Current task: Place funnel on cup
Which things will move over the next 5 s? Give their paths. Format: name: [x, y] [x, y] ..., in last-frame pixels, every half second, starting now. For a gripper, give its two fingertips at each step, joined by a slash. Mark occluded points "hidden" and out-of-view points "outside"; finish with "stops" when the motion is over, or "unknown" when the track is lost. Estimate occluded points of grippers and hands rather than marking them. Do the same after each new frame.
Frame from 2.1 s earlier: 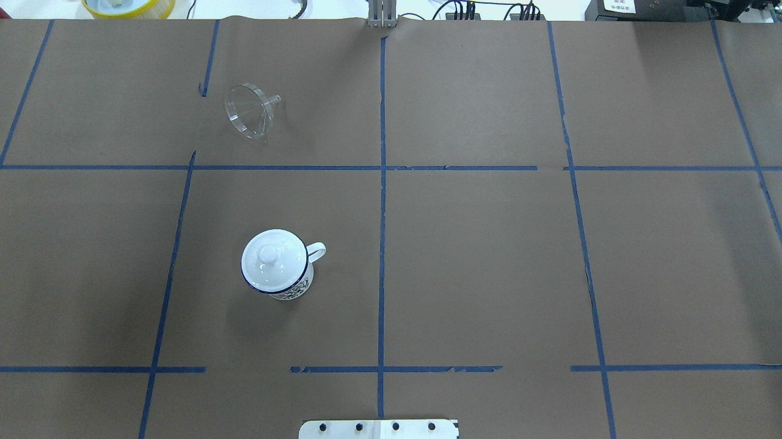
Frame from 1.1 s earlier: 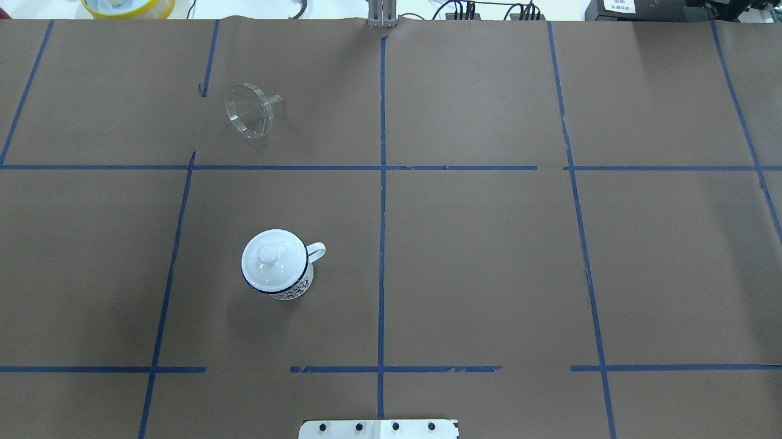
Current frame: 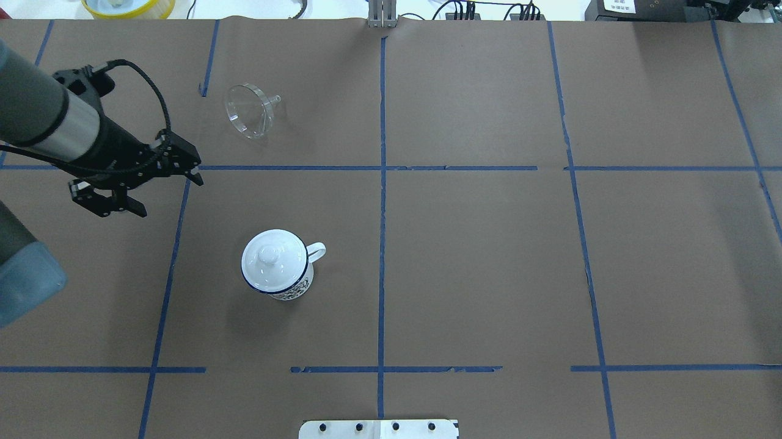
white round lid: [274, 260] [274, 260] [274, 260] [274, 260] [274, 260] [274, 260] [274, 259] [261, 257] [211, 253] [161, 249] [171, 248]
robot's left gripper: [149, 211]/[201, 183] [212, 255]/[264, 226] [242, 261]/[288, 236] [248, 260]/[291, 236] [251, 261]/[292, 238] [252, 264]/[293, 242] [261, 264]/[288, 249] [253, 249]/[272, 238] [170, 239]/[191, 230] [131, 247]/[151, 240] [161, 249]/[178, 241]

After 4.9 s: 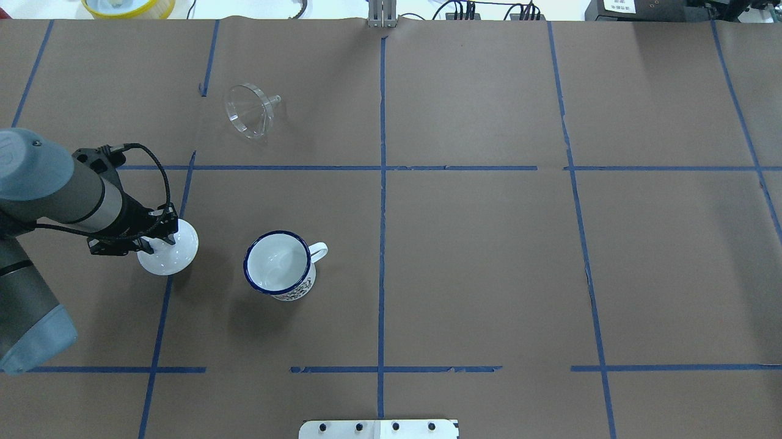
white round lid: [167, 246] [186, 256] [194, 262] [196, 265] stops
robot's left gripper: [154, 249]/[172, 241] [175, 254]/[193, 246] [184, 268]/[201, 260] [163, 257]/[202, 238] [160, 174]/[203, 147] [196, 124]/[216, 82] [226, 110]/[230, 66] [242, 111]/[246, 72] [242, 104]/[244, 70] [247, 97]/[248, 74] [249, 77]/[249, 75]

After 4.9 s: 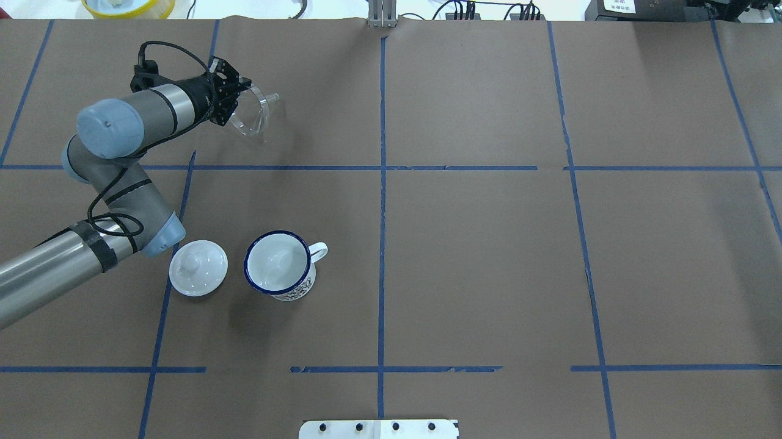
clear glass funnel: [249, 109] [254, 80] [236, 122] [230, 165] [241, 199] [252, 232] [263, 253] [268, 251] [270, 251] [272, 256] [273, 258]
robot's left gripper: [249, 83]/[249, 81] [252, 47]/[252, 44] [260, 93]/[260, 91] [234, 138]/[235, 136] [255, 184]/[256, 182] [271, 226]/[272, 224] [280, 226]/[281, 225] [286, 224]/[288, 222] [289, 223]/[291, 221] [292, 229]/[294, 227] [293, 235]/[295, 234]

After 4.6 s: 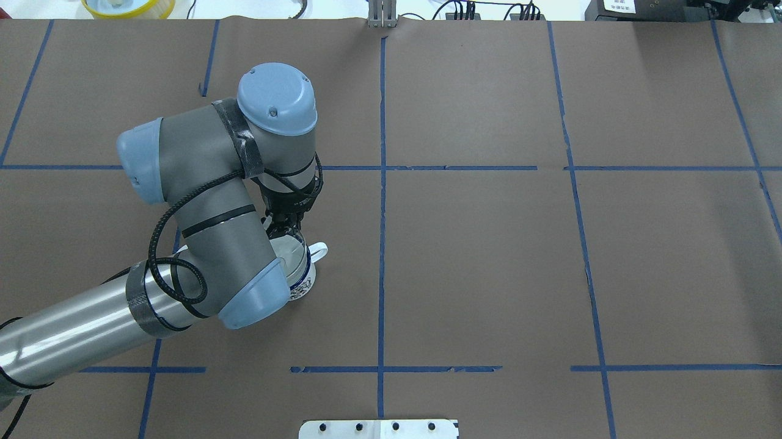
robot's left gripper: [293, 231]/[294, 229] [293, 236]/[294, 234] [287, 241]/[301, 228] [257, 227]/[299, 195] [147, 172]/[204, 155] outside/[53, 111] outside outside outside outside outside

